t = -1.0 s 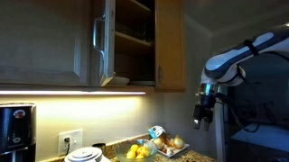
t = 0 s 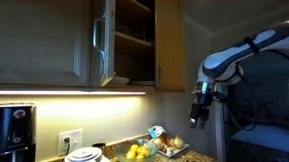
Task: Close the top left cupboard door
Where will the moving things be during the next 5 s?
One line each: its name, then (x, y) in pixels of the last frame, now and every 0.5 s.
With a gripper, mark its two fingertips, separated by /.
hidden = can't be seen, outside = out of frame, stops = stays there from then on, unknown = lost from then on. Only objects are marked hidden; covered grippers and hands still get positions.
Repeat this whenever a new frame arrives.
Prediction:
black robot gripper: (193, 128)/(202, 129) (186, 118)/(194, 118) (180, 109)/(186, 108) (173, 98)/(178, 97) (162, 82)/(168, 84) (142, 61)/(153, 67) (121, 53)/(137, 63) (112, 53)/(124, 67) (115, 57)/(131, 70) (124, 49)/(137, 64) (116, 41)/(133, 57)

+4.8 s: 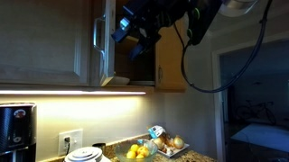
wooden cupboard door with metal handle: (107, 36) (111, 36) (116, 37) (122, 37) (135, 39) (138, 40) (138, 40) (138, 40) (138, 40) (137, 40) (135, 40)
black robot gripper: (115, 40)/(132, 58) (118, 42)/(135, 56) (121, 44)/(139, 54) (131, 47)/(148, 53) (161, 57)/(176, 58) (183, 68)/(198, 67) (198, 83)/(210, 78) (186, 80)/(196, 76) (175, 78)/(181, 74) (166, 77)/(170, 74) (162, 78)/(165, 76)

